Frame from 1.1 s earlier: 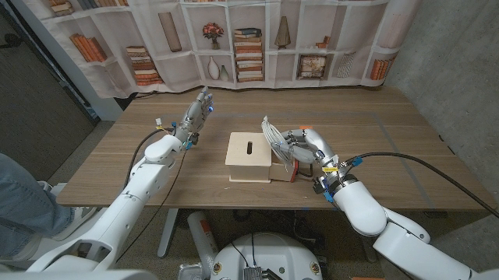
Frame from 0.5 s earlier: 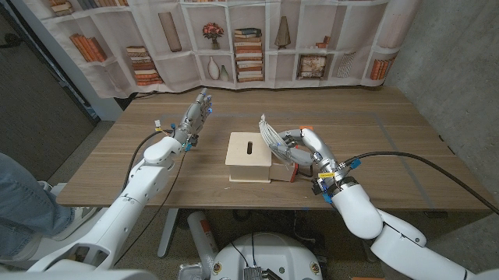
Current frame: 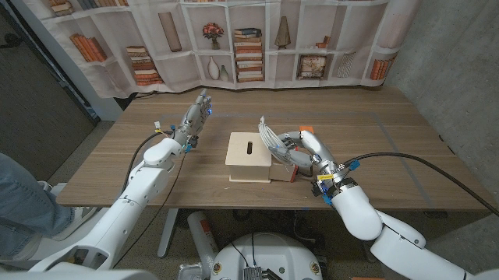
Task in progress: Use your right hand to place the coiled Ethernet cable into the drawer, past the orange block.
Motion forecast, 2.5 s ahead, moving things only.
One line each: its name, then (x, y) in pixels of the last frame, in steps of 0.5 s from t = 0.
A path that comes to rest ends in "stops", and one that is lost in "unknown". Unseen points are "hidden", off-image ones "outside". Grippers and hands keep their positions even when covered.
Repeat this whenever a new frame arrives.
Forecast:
coiled white Ethernet cable: (274, 142) (273, 142) (271, 142) (268, 144) (269, 150) (270, 153)

